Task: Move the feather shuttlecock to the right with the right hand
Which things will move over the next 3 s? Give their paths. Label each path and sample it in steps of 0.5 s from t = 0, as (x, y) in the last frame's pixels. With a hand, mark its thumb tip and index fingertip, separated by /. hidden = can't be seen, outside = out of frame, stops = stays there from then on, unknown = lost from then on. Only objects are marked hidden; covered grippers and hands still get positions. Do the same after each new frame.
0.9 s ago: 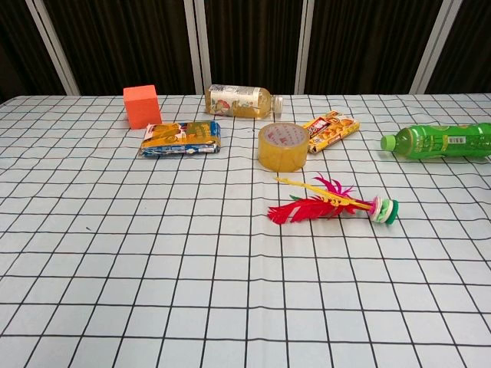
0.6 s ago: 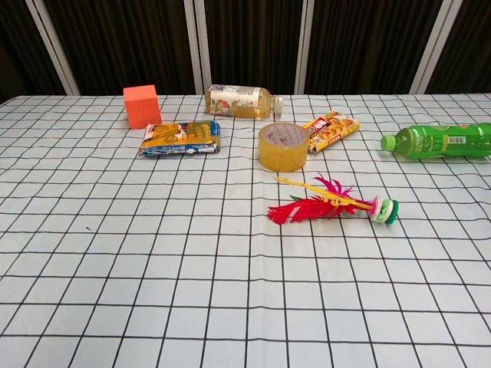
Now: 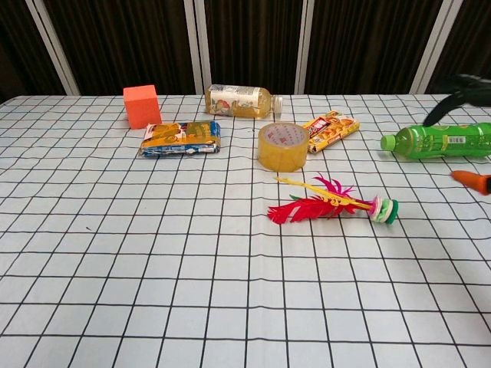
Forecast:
colorful feather shuttlecock: (338, 205) (338, 205) (338, 205) (336, 205) (337, 196) (387, 172) (411, 170)
right robot hand: (452, 174)/(425, 125) (307, 202)/(299, 179) (281, 186)/(277, 166) (283, 185)/(282, 175) (297, 162)/(300, 156) (410, 131)/(414, 109) (453, 132)/(451, 66)

